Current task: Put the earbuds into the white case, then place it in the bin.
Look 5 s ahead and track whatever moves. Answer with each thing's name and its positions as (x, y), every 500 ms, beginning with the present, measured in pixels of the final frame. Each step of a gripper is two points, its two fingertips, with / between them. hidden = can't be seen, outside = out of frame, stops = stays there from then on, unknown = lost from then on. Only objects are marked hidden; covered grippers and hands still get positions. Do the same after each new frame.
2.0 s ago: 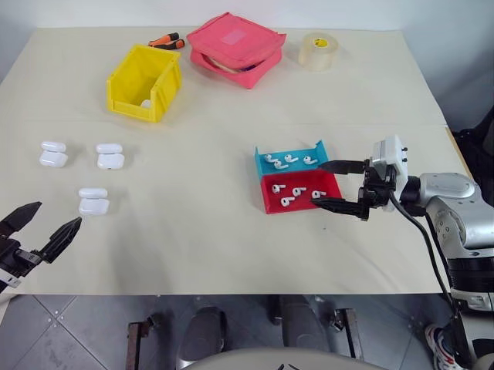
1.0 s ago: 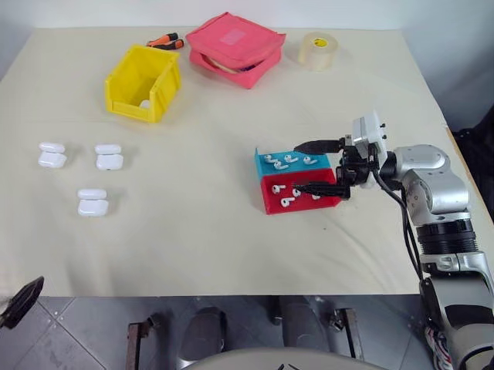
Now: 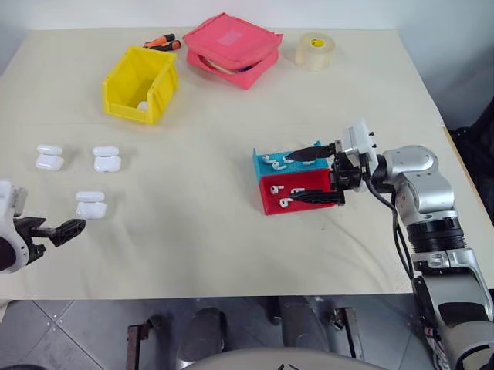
white earbud charging case: (91, 205) (88, 205) (92, 203) (103, 197) (204, 156) (253, 183) (254, 199) (250, 203) stops
white earbud: (297, 191) (296, 191) (298, 191) (299, 191) (303, 192) stops
white earbud: (289, 160) (287, 159) (290, 159) (291, 159) (296, 159) stops
left gripper: (80, 223)/(86, 221) (96, 210)/(103, 208) (103, 208)/(111, 210) (113, 202)/(120, 206) (201, 149)/(216, 174) (250, 171)/(259, 204) (252, 185)/(260, 220) (247, 189)/(256, 223) stops
right gripper: (286, 157)/(288, 197) (285, 156)/(286, 196) (284, 157)/(286, 197) (289, 156)/(289, 194) (307, 160)/(300, 198) (316, 175)/(308, 208) (323, 191)/(315, 213) (328, 196)/(324, 209) (331, 193)/(328, 203) (326, 192)/(324, 201) (321, 190)/(319, 200)

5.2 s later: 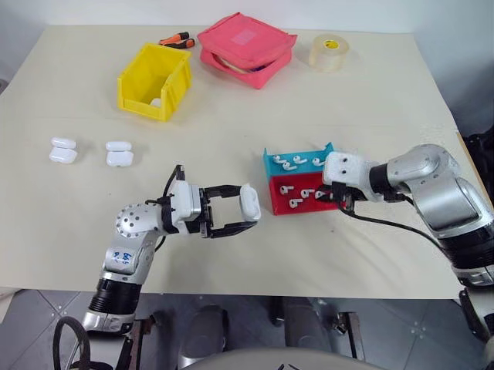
white earbud charging case: (249, 203) (260, 194) (262, 193) (256, 197) (255, 201) (260, 201) (260, 198) (257, 197) (257, 198) (259, 194) (250, 180)
white earbud: (321, 195) (294, 171) (264, 178) (258, 181) (258, 183) (264, 186) (264, 186) (260, 185) (260, 184) (262, 180) hidden
left gripper: (246, 190)/(257, 224) (256, 182)/(267, 216) (259, 179)/(270, 216) (253, 183)/(266, 220) (252, 187)/(265, 224) (256, 187)/(268, 224) (257, 185)/(268, 221) (254, 184)/(267, 220) (254, 183)/(267, 219) (255, 180)/(267, 217) (245, 167)/(259, 202)
right gripper: (320, 190)/(317, 199) (291, 165)/(287, 177) (261, 171)/(257, 184) (256, 173)/(251, 186) (257, 176)/(252, 188) (262, 179)/(257, 192) (262, 179)/(258, 193) (256, 178)/(253, 191) (257, 177)/(253, 190) (260, 173)/(255, 186) (264, 187)/(260, 195)

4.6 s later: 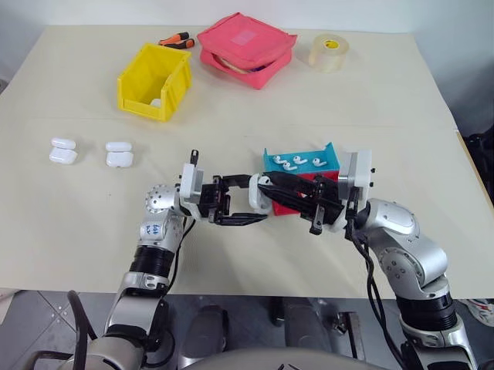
white earbud charging case: (260, 194) (248, 177) (244, 164) (232, 169) (228, 174) (230, 178) (231, 183) (230, 185) (228, 188) stops
white earbud: (264, 181) hidden (228, 92) (227, 92) (228, 93) (231, 93) (234, 94) (234, 93) (233, 93) stops
left gripper: (257, 180)/(268, 217) (242, 164)/(257, 198) (237, 154)/(255, 188) (225, 160)/(244, 191) (221, 165)/(240, 194) (223, 168)/(241, 199) (225, 172)/(242, 203) (223, 174)/(242, 205) (220, 178)/(241, 206) stops
right gripper: (262, 174)/(257, 186) (264, 190)/(261, 197) (235, 193)/(233, 200) (267, 189)/(265, 197) (292, 188)/(287, 202) (310, 192)/(303, 210) (329, 197)/(319, 217) (317, 194)/(312, 211) (318, 192)/(314, 205) (315, 191)/(310, 201) (312, 191)/(307, 201)

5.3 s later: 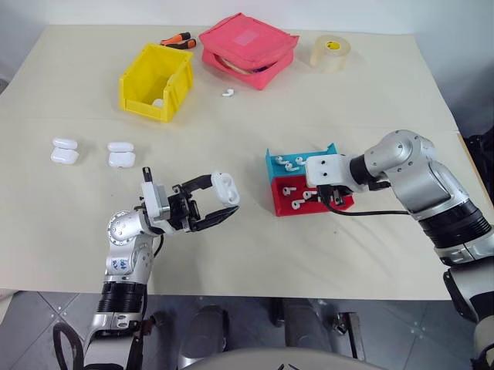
white earbud charging case: (225, 190) (226, 189) (230, 188) (249, 188) (251, 190) (246, 194) (245, 200) (255, 200) (258, 193) (253, 186) (258, 177)
white earbud: (309, 194) (308, 193) (306, 187) (287, 163) (265, 169) (246, 180) (248, 183) (259, 187) (264, 185) (259, 177) (263, 168)
left gripper: (218, 180)/(239, 207) (218, 179)/(240, 206) (223, 177)/(243, 207) (243, 175)/(259, 210) (245, 177)/(261, 213) (242, 181)/(258, 218) (242, 186)/(257, 224) (252, 186)/(265, 223) (254, 180)/(266, 216) (249, 173)/(263, 209) (253, 166)/(268, 200)
right gripper: (310, 191)/(306, 200) (309, 190)/(304, 199) (303, 181)/(301, 191) (285, 157)/(280, 168) (262, 161)/(257, 175) (243, 172)/(239, 186) (245, 175)/(241, 189) (258, 179)/(253, 192) (263, 177)/(258, 193) (259, 169)/(253, 193) (279, 158)/(271, 184)

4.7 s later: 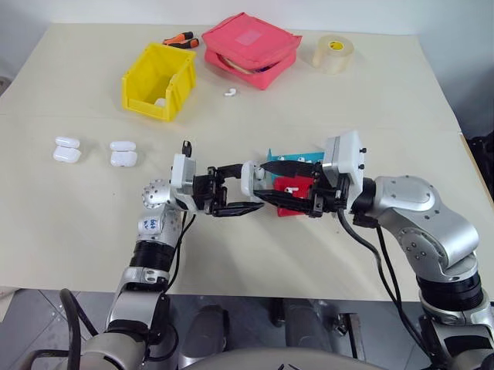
white earbud charging case: (253, 182) (261, 173) (262, 173) (239, 154) (227, 155) (224, 164) (225, 168) (224, 170) (224, 170) (227, 167) (237, 162)
white earbud: (259, 173) (266, 164) (266, 163) (242, 146) (229, 147) (227, 156) (227, 160) (226, 161) (225, 162) (229, 159) (240, 153)
white earbud: (303, 161) (303, 161) (306, 162) (308, 163) (307, 162) (304, 161) (301, 161) (298, 160) (296, 160) (293, 149) (278, 144)
left gripper: (249, 170)/(264, 204) (255, 163)/(270, 197) (256, 163)/(272, 196) (232, 148)/(252, 175) (219, 150)/(241, 175) (217, 158)/(240, 183) (217, 162)/(240, 188) (217, 163)/(240, 189) (216, 164)/(239, 189) (219, 160)/(241, 187) (230, 153)/(249, 183)
right gripper: (260, 166)/(253, 192) (292, 153)/(283, 178) (309, 152)/(297, 174) (379, 193)/(364, 210) (356, 167)/(344, 185) (322, 145)/(314, 163) (307, 145)/(300, 161) (300, 149)/(292, 164) (295, 153)/(288, 163) (291, 144)/(286, 152) (276, 138)/(271, 148)

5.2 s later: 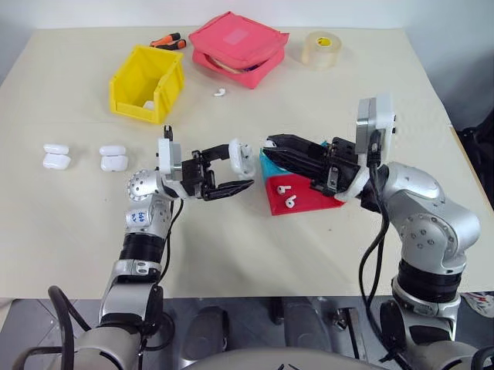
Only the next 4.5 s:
white earbud charging case: (242, 160) (247, 165) (245, 167) (248, 173) (248, 175) (246, 173) (243, 173) stops
white earbud: (246, 151) (251, 156) (249, 156) (253, 163) (252, 165) (250, 163) (247, 163) stops
white earbud: (269, 145) (250, 158) (246, 170) (251, 176) (254, 175) (250, 175) (246, 176) stops
left gripper: (235, 150)/(254, 181) (241, 155)/(258, 188) (239, 157)/(257, 189) (243, 164)/(260, 195) (243, 165)/(258, 196) (241, 163)/(257, 194) stops
right gripper: (268, 138)/(262, 150) (249, 151)/(244, 163) (244, 163)/(240, 175) (249, 169)/(245, 181) (252, 168)/(248, 180) (249, 169)/(244, 180) (244, 170)/(240, 181) stops

